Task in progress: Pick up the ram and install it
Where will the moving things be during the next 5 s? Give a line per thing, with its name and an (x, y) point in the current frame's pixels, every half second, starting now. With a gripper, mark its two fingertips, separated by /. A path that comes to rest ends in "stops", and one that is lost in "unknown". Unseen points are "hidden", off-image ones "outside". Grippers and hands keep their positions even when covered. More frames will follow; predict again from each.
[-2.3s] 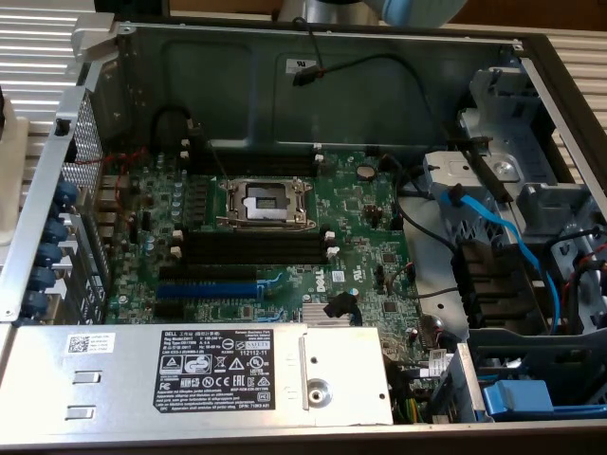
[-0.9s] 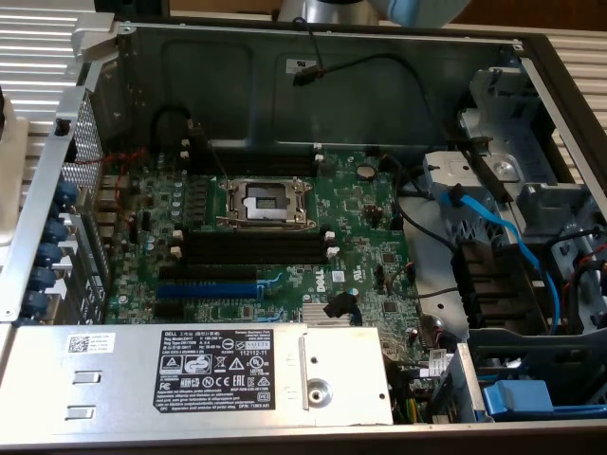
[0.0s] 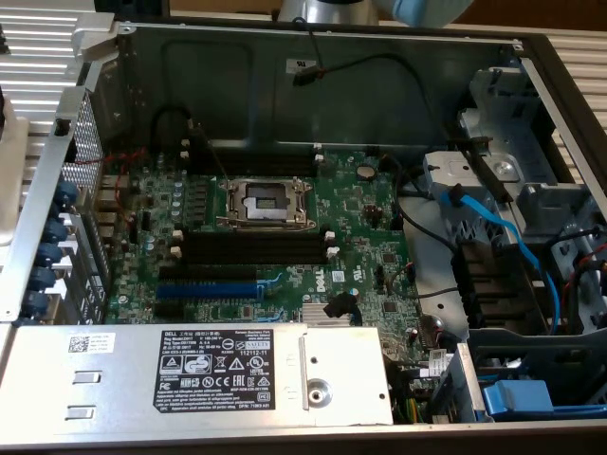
green RAM stick: (2, 40) (14, 33) (27, 28) (42, 27) (58, 27) (73, 26) (95, 27) (127, 29) (161, 30) (194, 32) (227, 34)
gripper: outside outside outside outside (15, 26)/(15, 28) (48, 26)/(48, 28) (82, 26)/(82, 28) (116, 27)/(116, 28) (150, 28)/(151, 29) (183, 28)/(184, 30) (217, 29)/(217, 30)

